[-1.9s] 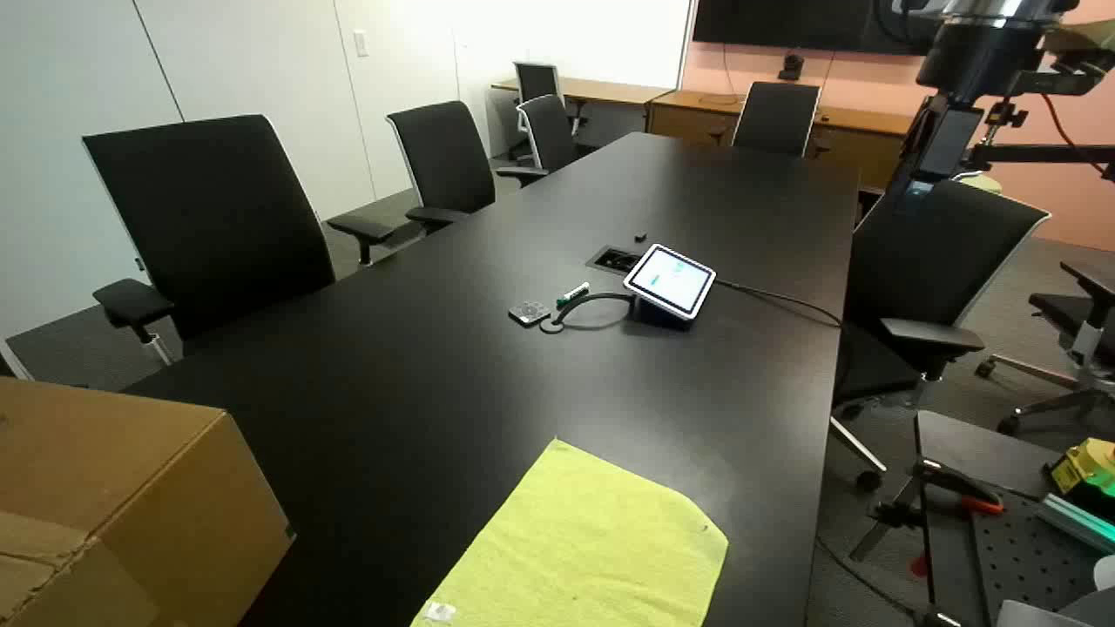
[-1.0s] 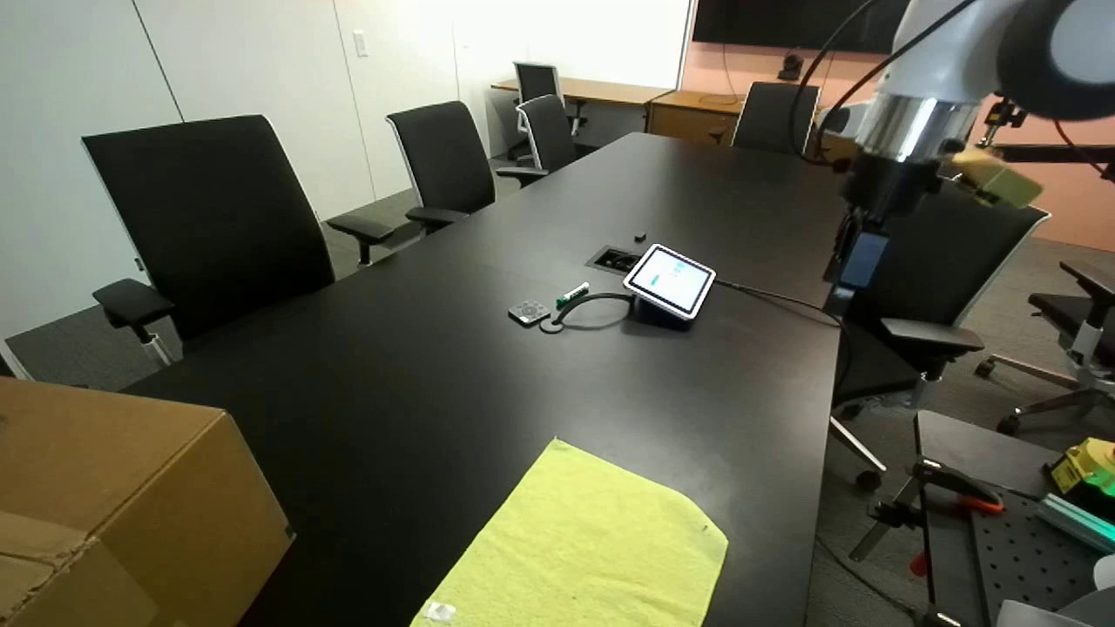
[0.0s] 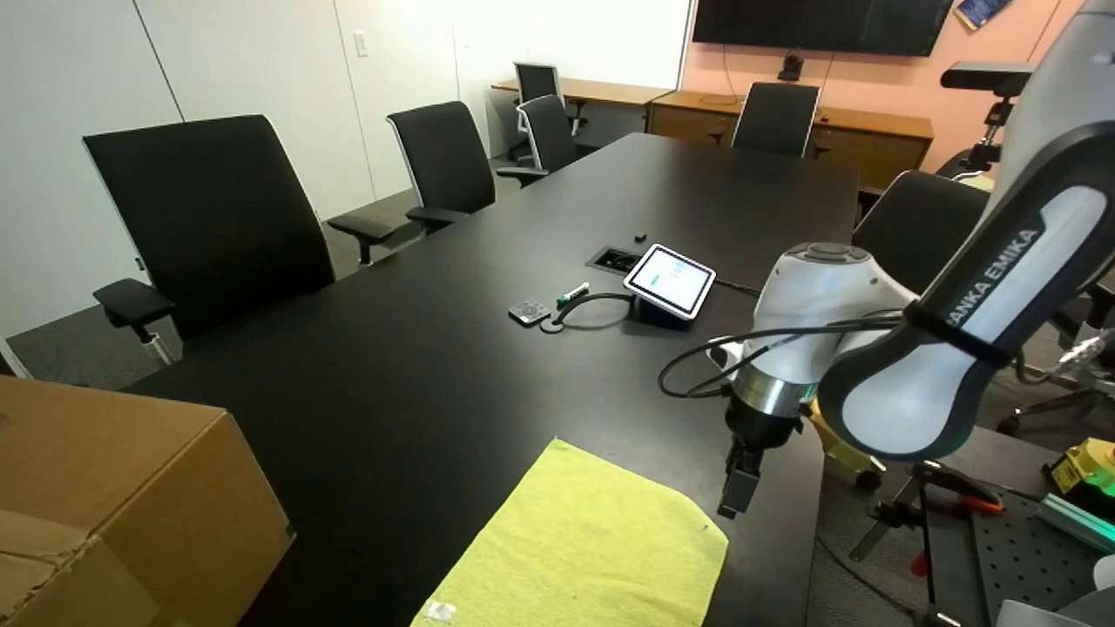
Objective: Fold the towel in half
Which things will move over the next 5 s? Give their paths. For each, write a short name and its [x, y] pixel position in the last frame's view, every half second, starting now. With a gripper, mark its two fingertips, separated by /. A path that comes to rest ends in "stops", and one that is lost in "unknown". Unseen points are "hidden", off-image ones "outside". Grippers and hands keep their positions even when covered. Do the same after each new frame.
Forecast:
yellow towel: [582, 564] [582, 564] [582, 564] [582, 564] [582, 563] [582, 560] [580, 557] [565, 551] [547, 549] [535, 546] [528, 543]
gripper: [733, 464]/[727, 511] [709, 493]/[697, 538] [701, 503]/[684, 547] [705, 509]/[686, 552] [696, 519]/[684, 547] [690, 531]/[689, 534] [685, 521]/[684, 522] [645, 489]/[644, 491] [597, 475]/[596, 476] [560, 449]/[559, 450] [545, 438]/[541, 441]

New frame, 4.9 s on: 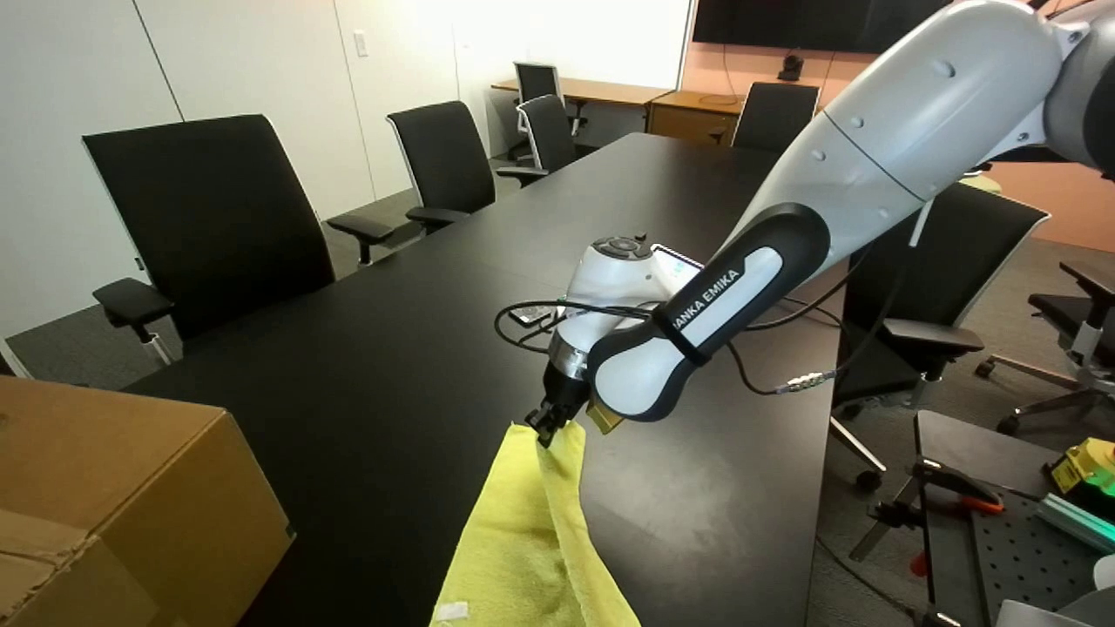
gripper: [549, 439]/[545, 442] [518, 434]/[516, 436] [506, 447]/[480, 467] [577, 503]/[548, 548] [652, 535]/[650, 596] [650, 549]/[672, 619] [633, 569]/outside [624, 582]/outside [603, 585]/outside [601, 572]/outside [598, 567]/outside

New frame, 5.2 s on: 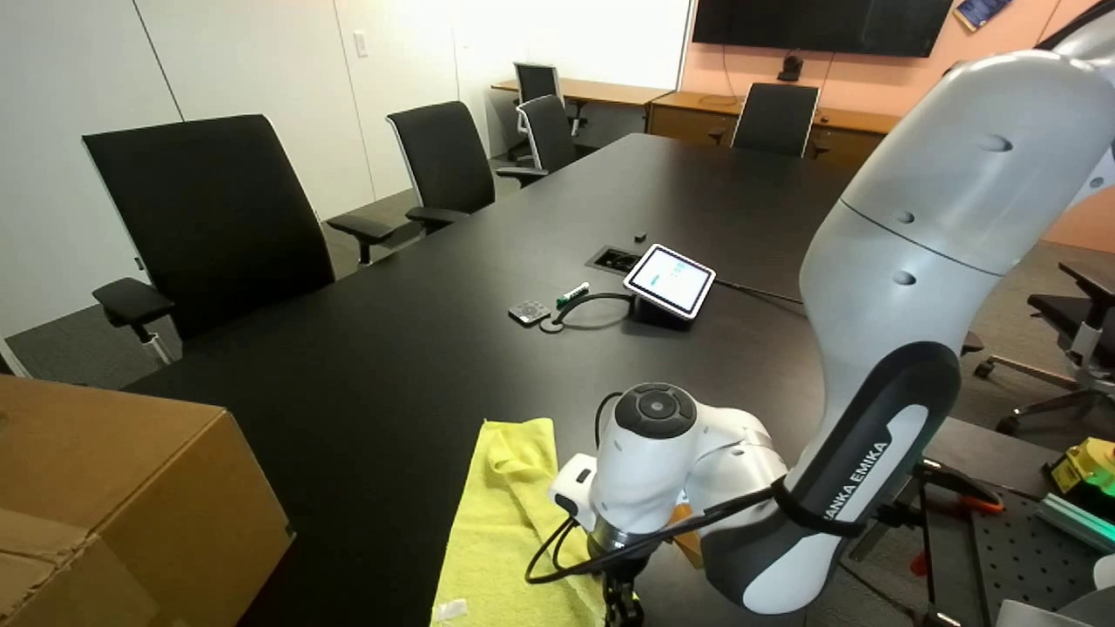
yellow towel: [521, 543] [514, 540] [503, 540] [491, 540] [468, 537] [445, 534] [435, 530] stops
gripper: [597, 573]/[610, 622] [591, 574]/[593, 584] [569, 563]/[569, 566] [521, 566]/[521, 568] [474, 590]/[475, 592] [413, 571]/[413, 573] [382, 536]/[383, 538] [391, 485]/[388, 507] [416, 406]/[398, 458] [493, 356]/[469, 407] [541, 339]/[510, 383]

